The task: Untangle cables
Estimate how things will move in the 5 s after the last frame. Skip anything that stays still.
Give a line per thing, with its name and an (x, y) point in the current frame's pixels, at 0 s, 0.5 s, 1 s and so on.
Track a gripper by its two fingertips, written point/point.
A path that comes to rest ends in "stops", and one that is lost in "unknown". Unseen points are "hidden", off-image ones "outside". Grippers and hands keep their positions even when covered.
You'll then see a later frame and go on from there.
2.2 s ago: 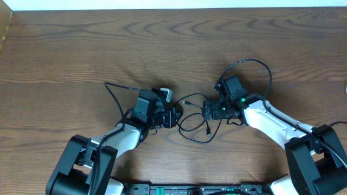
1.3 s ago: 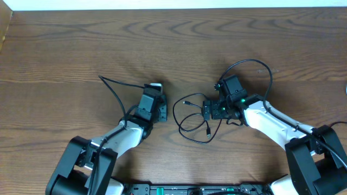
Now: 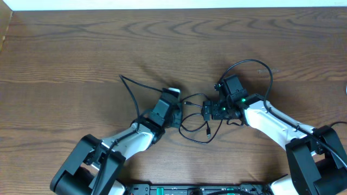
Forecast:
robot's left gripper: (171, 108)/(181, 110) (155, 108)/(165, 109) (159, 109)/(169, 111) (164, 108)/(173, 111) (170, 109)/(179, 112) (171, 110)/(180, 112) (172, 110)/(181, 113) (172, 110)/(181, 113) (175, 111)/(184, 113) stops
robot's right gripper: (203, 113)/(225, 113) (202, 113)/(225, 112) (201, 113)/(223, 112) (201, 114)/(223, 114) (200, 117)/(221, 118) (198, 122)/(217, 127) (201, 124)/(214, 128) (202, 117)/(215, 121) (201, 115)/(214, 118) (210, 117)/(210, 117) (218, 117)/(218, 117)

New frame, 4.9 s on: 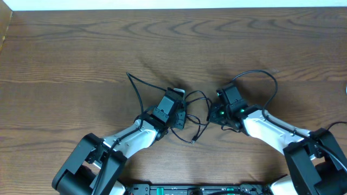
black USB cable: (194, 116) (220, 112) (245, 100) (263, 58) (263, 47) (293, 50) (340, 66) hidden (335, 49) (337, 56) (338, 63)
robot's left gripper: (176, 111)/(185, 114) (176, 109)/(191, 114) (174, 106)/(191, 112) (174, 106)/(191, 112) (173, 109)/(189, 115) (173, 108)/(190, 114) (175, 105)/(192, 111) (177, 103)/(193, 109) stops
robot's right gripper: (212, 116)/(212, 116) (243, 101)/(243, 101) (262, 73)/(262, 73) (286, 15)/(286, 15) outside outside outside outside outside outside outside

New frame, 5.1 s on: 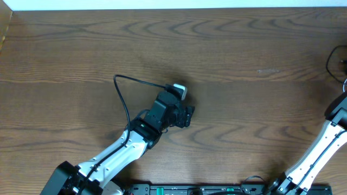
black USB cable: (338, 64) (337, 57) (335, 55) (337, 64) (340, 63) (341, 61) (341, 64) (340, 63) (339, 60) (336, 58) (331, 54)
white cable: (345, 86) (344, 79) (344, 77) (345, 82) (346, 84) (346, 83) (345, 83) hidden hidden hidden hidden
robot's right gripper: outside outside outside outside outside outside outside (340, 53)/outside (332, 50)/(340, 59) (323, 27)/(332, 38) (315, 25)/(324, 40)

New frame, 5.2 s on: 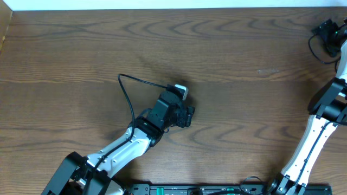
black USB cable: (329, 53) (329, 53) (329, 53) (329, 53) (329, 53) (330, 52) (331, 52) (331, 52) (332, 52) (333, 52) (336, 51)
robot's left gripper: (178, 102)/(194, 109) (170, 102)/(192, 109) (173, 103)/(194, 110) (175, 103)/(196, 110) (175, 103)/(196, 110) (175, 103)/(196, 110) (175, 103)/(196, 110) (176, 100)/(197, 108) stops
robot's right gripper: (318, 29)/(330, 47) (319, 23)/(341, 37) (313, 25)/(338, 37) (289, 33)/(312, 40) (285, 41)/(307, 49) (308, 44)/(330, 54) (315, 46)/(337, 56) (316, 49)/(341, 56) (319, 51)/(345, 57) (318, 51)/(345, 56) (336, 58)/outside

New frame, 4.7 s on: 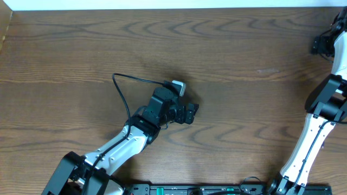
robot's left gripper: (177, 98)/(198, 106) (177, 98)/(198, 106) (176, 100)/(197, 108) (175, 101)/(197, 109) (175, 100)/(197, 108) (154, 100)/(179, 107) (136, 101)/(164, 106) (125, 103)/(155, 106) (120, 104)/(150, 106) (100, 110)/(133, 110) (108, 110)/(140, 116)
robot's right gripper: (323, 52)/outside (346, 63)/outside (338, 60)/outside (335, 57)/outside outside outside (304, 34)/(337, 42) (277, 50)/(313, 54) (278, 96)/(313, 102) (278, 112)/(313, 118) (273, 116)/(306, 122)

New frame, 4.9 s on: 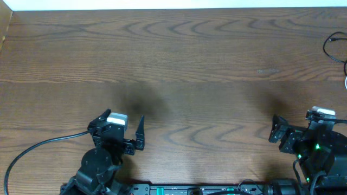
robot's left gripper: (111, 110)/(143, 117) (92, 113)/(124, 112) (94, 115)/(124, 114) (102, 113)/(132, 115) (107, 112)/(136, 118) (107, 112)/(136, 118) (107, 112)/(136, 118) (107, 113)/(136, 118) (106, 125)/(135, 130) (103, 126)/(134, 132) (107, 119)/(135, 123)
robot's right gripper: (275, 115)/(308, 122) (273, 115)/(305, 121) (274, 114)/(307, 120) (279, 122)/(312, 130) (274, 122)/(307, 129) (281, 120)/(314, 129) (279, 128)/(312, 136) (277, 137)/(309, 145) stops

